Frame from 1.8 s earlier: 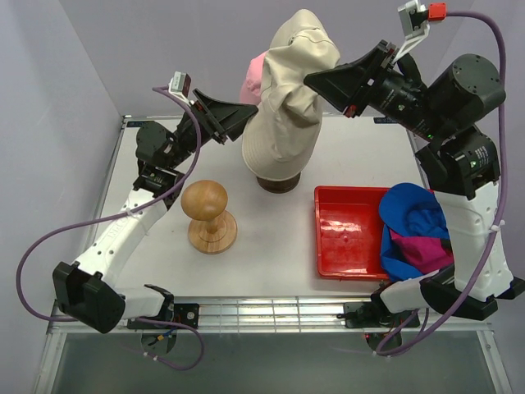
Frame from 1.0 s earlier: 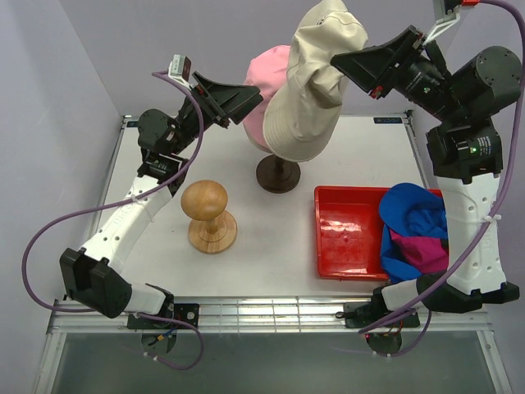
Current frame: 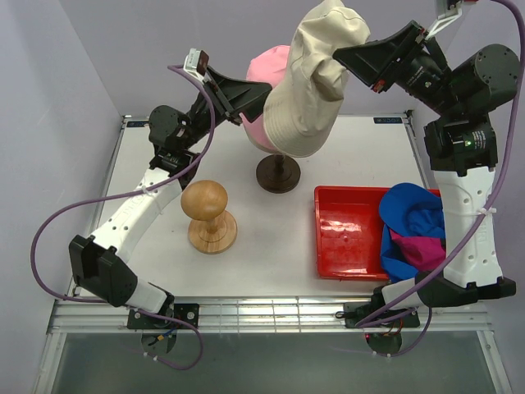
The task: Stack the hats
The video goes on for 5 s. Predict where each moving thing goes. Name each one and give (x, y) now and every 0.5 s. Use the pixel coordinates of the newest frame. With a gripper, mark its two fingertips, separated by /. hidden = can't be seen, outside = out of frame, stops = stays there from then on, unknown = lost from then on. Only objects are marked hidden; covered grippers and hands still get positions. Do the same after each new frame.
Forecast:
beige bucket hat: (314, 80) (315, 76) (301, 59) (291, 61) (282, 73) (278, 85) (279, 90) stops
robot's left gripper: (278, 94)/(271, 85) (284, 83)/(283, 81) (265, 65)/(265, 65) (254, 62)/(254, 62) (243, 76)/(243, 76) (234, 82)/(234, 82) (233, 87)/(233, 87) stops
robot's right gripper: (336, 50)/(336, 50) (338, 51)/(338, 51) (335, 47)/(335, 47) (322, 49)/(322, 49) (306, 53)/(307, 53) (301, 55)/(309, 57) (307, 64)/(322, 68) (318, 78)/(330, 86) (329, 75)/(336, 83) (322, 75)/(325, 89) (323, 72)/(324, 84)

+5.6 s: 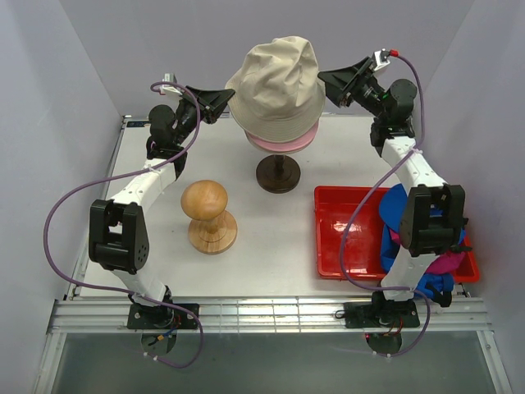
robot's left gripper: (232, 91)/(232, 91) (232, 91)/(232, 91) (235, 94)/(235, 94) (236, 98)/(236, 97) (235, 104)/(235, 104) (231, 111)/(231, 102) (227, 85)/(228, 75) (237, 90)/(237, 81) stops
robot's right gripper: (318, 74)/(317, 84) (316, 81)/(315, 83) (316, 86)/(316, 86) (318, 92)/(318, 92) (316, 92)/(316, 92) (311, 91)/(311, 91) stops

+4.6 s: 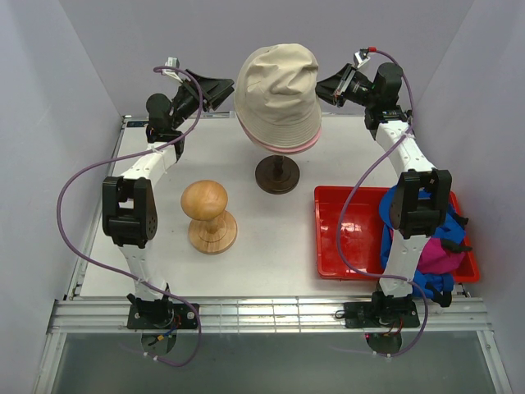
robot's left gripper: (232, 88)/(232, 81) (236, 88)/(235, 82) (238, 90)/(237, 84) (239, 89)/(238, 87) (238, 88)/(238, 88) (238, 92)/(238, 92) (241, 92)/(241, 92) (242, 94)/(242, 94) (245, 91)/(245, 91) (243, 96)/(246, 91) (230, 93)/(236, 83)
robot's right gripper: (307, 89)/(307, 89) (307, 89)/(307, 89) (307, 89)/(307, 89) (307, 90)/(307, 90) (306, 90)/(306, 90) (306, 93)/(306, 93) (311, 99)/(311, 99) (311, 99)/(311, 99) (312, 98)/(312, 98) (309, 104)/(311, 110) (316, 103)/(321, 112)

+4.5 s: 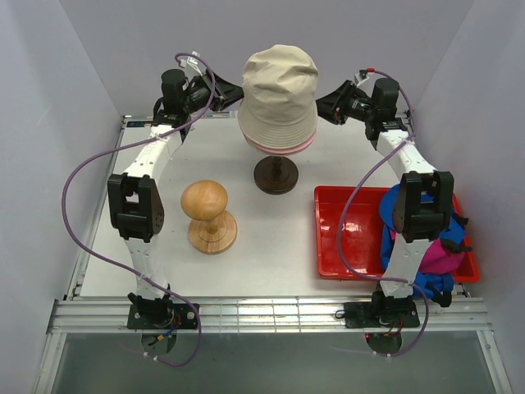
robot's left gripper: (244, 95)/(246, 91) (232, 93)/(238, 83) (203, 95)/(212, 84) (203, 142)/(211, 133) (207, 156)/(215, 148) (208, 155)/(216, 148) (209, 157)/(217, 149) (210, 157)/(217, 149) (210, 158)/(217, 150) (214, 163)/(220, 154) (215, 163)/(220, 155)
robot's right gripper: (309, 104)/(311, 109) (316, 102)/(320, 111) (343, 131)/(357, 141) (371, 193)/(394, 203) (392, 183)/(413, 195) (390, 180)/(408, 195) (396, 180)/(412, 195) (401, 184)/(407, 190) (404, 183)/(404, 183) (401, 171)/(401, 171) (370, 186)/(380, 190)

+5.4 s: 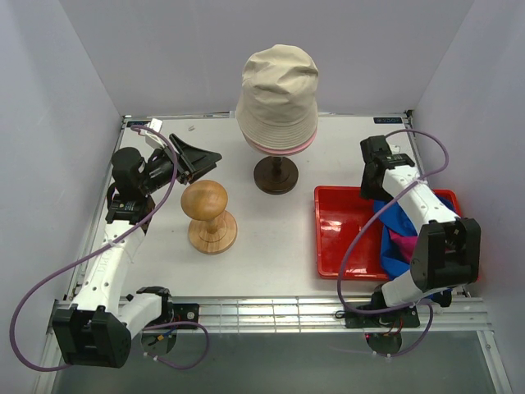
blue baseball cap: (412, 213) (412, 215) (412, 216) (408, 209) (404, 192) (384, 170) (351, 159) (332, 148) (313, 167) (281, 190) (236, 174)
robot's left gripper: (215, 163)/(220, 155) (215, 164)/(220, 156) (215, 166)/(221, 157) (215, 165)/(220, 158) (215, 165)/(220, 156) (211, 159)/(216, 150) (193, 131)/(197, 120) (166, 92)/(168, 78) (169, 99)/(171, 84) (169, 102)/(172, 86) (161, 92)/(164, 75)
robot's right gripper: (370, 199)/(385, 202) (368, 212)/(384, 213) (378, 212)/(383, 213) (386, 190)/(386, 190) (397, 168)/(397, 168) (399, 162)/(399, 162) (375, 159)/(375, 159) (360, 143)/(360, 143) (336, 173)/(336, 173) (300, 203)/(300, 203) (258, 168)/(258, 168)

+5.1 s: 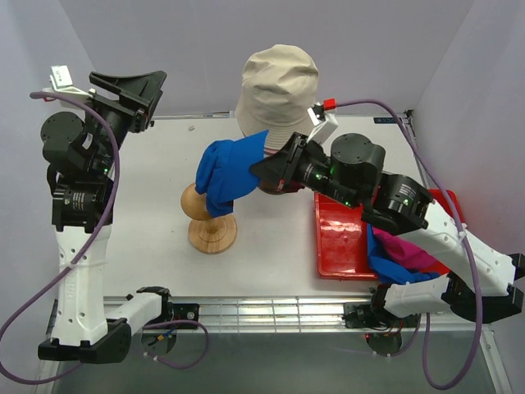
blue baseball cap: (229, 170) (191, 164) (210, 198) (221, 208) (222, 211) (224, 215) (222, 216) (212, 215) stops
robot's left gripper: (158, 88)/(162, 71) (145, 83)/(151, 65) (157, 107)/(164, 91) (185, 155)/(190, 145) (196, 177)/(199, 173) (201, 185)/(203, 182) (202, 186)/(204, 183) (203, 185)/(205, 183) (201, 177)/(203, 174) (200, 157)/(202, 154) (202, 152)/(205, 148)
robot's right gripper: (251, 166)/(251, 166) (213, 159)/(213, 159) (236, 199)/(236, 199) (258, 213)/(258, 213) (257, 221)/(257, 221) (259, 229)/(260, 229) (262, 239)/(266, 239) (266, 242)/(278, 244) (302, 229)/(319, 232) (348, 214)/(365, 220) (358, 228)/(374, 231)

